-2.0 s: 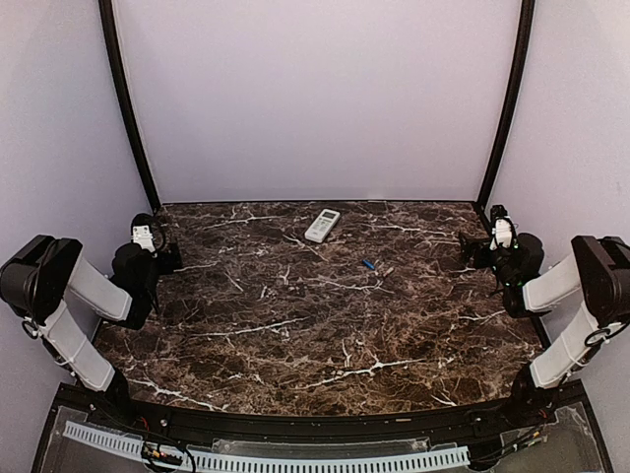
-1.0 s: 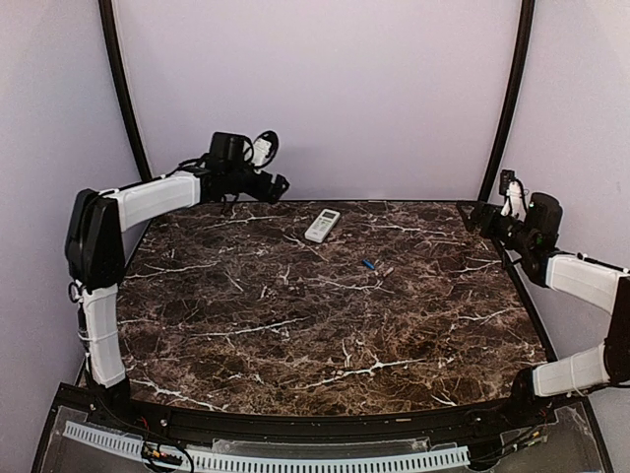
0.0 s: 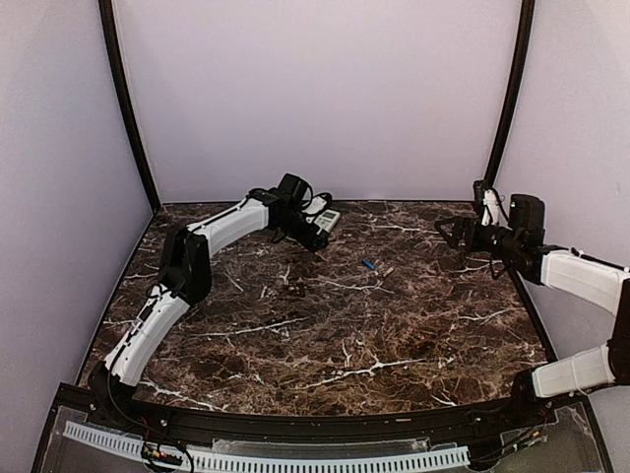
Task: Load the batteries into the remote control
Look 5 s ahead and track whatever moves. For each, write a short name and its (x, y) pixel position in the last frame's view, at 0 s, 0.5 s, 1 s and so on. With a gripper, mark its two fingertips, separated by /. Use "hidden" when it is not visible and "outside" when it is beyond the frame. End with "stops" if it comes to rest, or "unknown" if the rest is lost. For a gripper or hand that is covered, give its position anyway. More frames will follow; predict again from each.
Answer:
robot's left gripper: (307, 231)/(327, 246) (309, 234)/(322, 243) (312, 245)/(313, 246) (311, 215)/(334, 230) (310, 216)/(331, 234) (309, 220)/(326, 241) (320, 227)/(331, 245) (319, 230)/(330, 245) (310, 232)/(324, 246) (300, 228)/(316, 241) (296, 227)/(314, 241)
robot's right gripper: (436, 225)/(460, 225) (437, 224)/(461, 223) (438, 223)/(462, 222) (424, 218)/(446, 220) (418, 221)/(441, 222) (418, 227)/(442, 227) (409, 223)/(432, 226) (375, 194)/(390, 203) (342, 197)/(352, 208) (332, 197)/(340, 209) (332, 200)/(342, 211)

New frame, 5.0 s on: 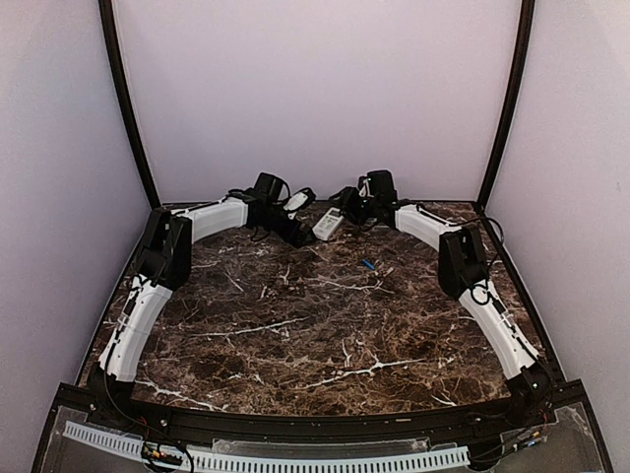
white remote control: (329, 224) (329, 224) (326, 224) (317, 225) (299, 228) (296, 230) (298, 230) (305, 230) (319, 225) (330, 230) (330, 243)
robot's left gripper: (297, 227)/(315, 241) (296, 227)/(314, 241) (293, 222)/(312, 237) (295, 231)/(314, 246) (283, 233)/(305, 244) (281, 222)/(306, 232) (285, 234)/(305, 243) (285, 240)/(299, 247) (303, 221)/(317, 237) (306, 241)/(321, 266) (305, 243)/(320, 271)
robot's right gripper: (332, 200)/(342, 211) (348, 178)/(357, 190) (337, 198)/(343, 210) (317, 212)/(324, 224) (302, 224)/(309, 236) (323, 206)/(333, 219) (356, 193)/(373, 203) (363, 196)/(383, 202) (373, 162)/(388, 166) (370, 200)/(383, 203) (367, 224)/(380, 230)

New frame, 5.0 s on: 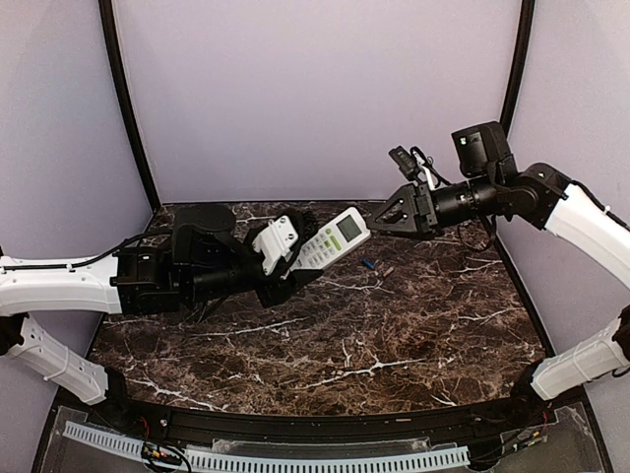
white remote control: (330, 243) (326, 251) (322, 255) (329, 249) (337, 239) (342, 238) (341, 237) (341, 235) (342, 231) (330, 207) (307, 168)
robot's left gripper: (305, 243)/(320, 271) (306, 249)/(321, 277) (298, 239)/(320, 280) (282, 250)/(304, 300) (284, 246)/(304, 292) (313, 243)/(323, 272) (322, 230)/(335, 261) (348, 218)/(362, 242) (358, 221)/(361, 228) (352, 210)/(358, 217) (319, 146)/(325, 152)
robot's right gripper: (367, 224)/(380, 230) (350, 239)/(357, 241) (346, 241)/(349, 243) (353, 235)/(355, 239) (361, 230)/(363, 235) (364, 230)/(366, 234) (363, 233)/(366, 237) (362, 230)/(364, 235) (364, 228)/(367, 232) (363, 194)/(377, 210) (414, 186)/(408, 158)

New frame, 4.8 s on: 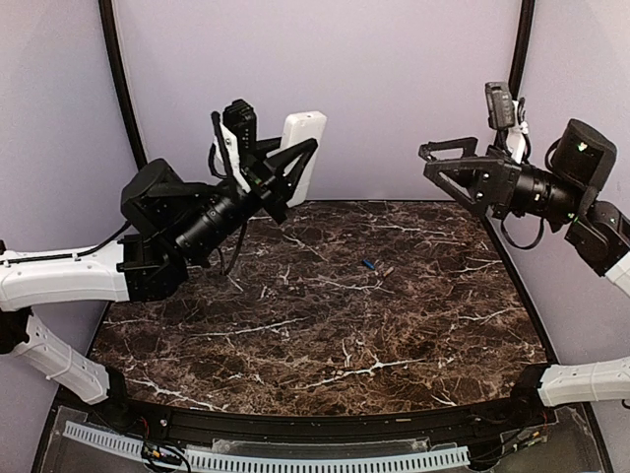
white remote control: (300, 159) (323, 189) (339, 207) (344, 204) (355, 235) (348, 243) (342, 231) (333, 197) (336, 193) (334, 192) (336, 218)
white battery cover: (292, 194) (314, 227) (331, 246) (343, 243) (366, 264) (364, 269) (364, 257) (368, 216) (374, 211) (374, 209) (371, 223)
robot's left gripper: (309, 138)/(317, 144) (347, 183)/(350, 189) (350, 183)/(353, 189) (328, 173)/(347, 204) (319, 186)/(337, 224) (340, 223)/(345, 240) (335, 222)/(338, 227) (319, 188)/(322, 192) (320, 183)/(322, 186) (321, 182)/(322, 185) (273, 170)/(300, 227)
robot's right gripper: (421, 168)/(417, 151) (362, 217)/(353, 189) (326, 248)/(323, 241) (341, 242)/(339, 237) (368, 268)/(367, 261) (361, 273)/(360, 267) (375, 271)/(376, 226) (360, 236)/(357, 220) (359, 222)/(353, 212) (356, 210)/(354, 206) (363, 207)/(363, 205)

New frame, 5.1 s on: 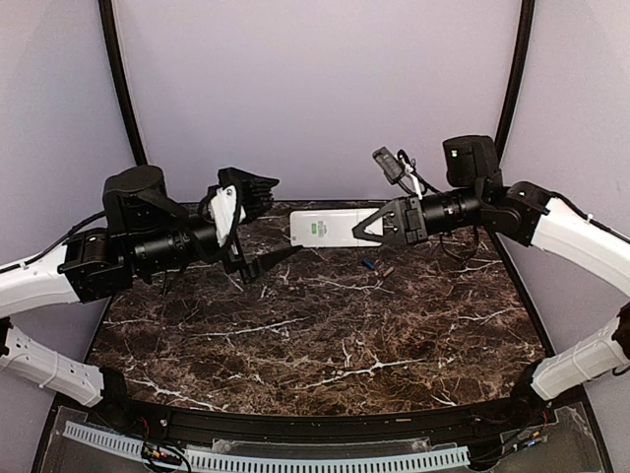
white remote control: (337, 228) (333, 249) (331, 255) (326, 256) (319, 264) (316, 264) (317, 267) (316, 271) stops
white battery cover: (370, 228) (363, 245) (360, 248) (354, 247) (347, 258) (342, 258) (342, 261) (342, 265) stops
robot's left gripper: (279, 183)/(302, 247) (316, 233)/(322, 286) (321, 241)/(328, 275) (317, 244)/(326, 275) (310, 255)/(318, 286) (303, 256)/(312, 286) (303, 258)/(311, 288) (303, 262)/(311, 292) stops
robot's right gripper: (355, 232)/(356, 232) (347, 255)/(348, 256) (344, 259)/(345, 260) (338, 258)/(346, 259) (342, 261)/(345, 261) (349, 263)/(354, 262) (352, 260)/(356, 260) (351, 262)/(353, 263) (347, 263)/(349, 265) (337, 270)/(339, 271) (338, 268)/(338, 269)

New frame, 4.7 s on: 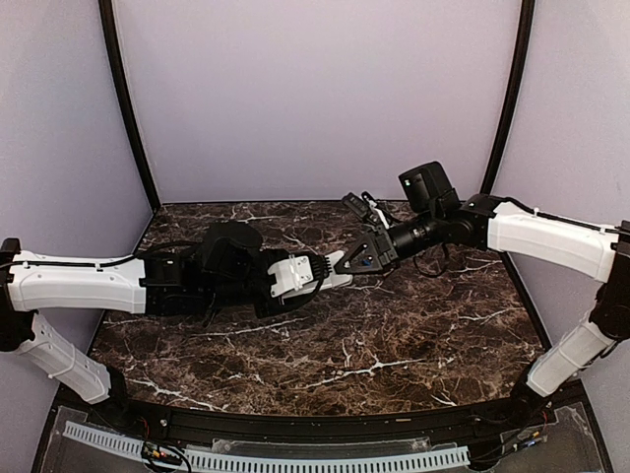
white remote control: (314, 273) (315, 272) (316, 273) (303, 274) (289, 274) (287, 274) (286, 291) (289, 329) (299, 347) (306, 346) (304, 349)
white battery cover: (340, 268) (341, 267) (347, 265) (376, 270) (406, 287) (417, 317) (412, 322) stops
robot's left gripper: (302, 266)/(310, 295) (301, 264)/(309, 293) (305, 265)/(314, 294) (297, 270)/(305, 298) (275, 267)/(286, 293) (274, 269)/(285, 294) (274, 278)/(283, 304) (276, 333)/(279, 356) (289, 343)/(291, 364) (293, 340)/(297, 372) (287, 344)/(292, 374)
robot's right gripper: (337, 269)/(338, 270) (338, 268)/(339, 269) (342, 268)/(343, 269) (359, 260)/(360, 260) (407, 288)/(409, 287) (416, 318)/(419, 316) (400, 328)/(412, 320) (376, 306)/(390, 300) (377, 318)/(391, 312) (374, 311)/(389, 304) (379, 288)/(392, 285)

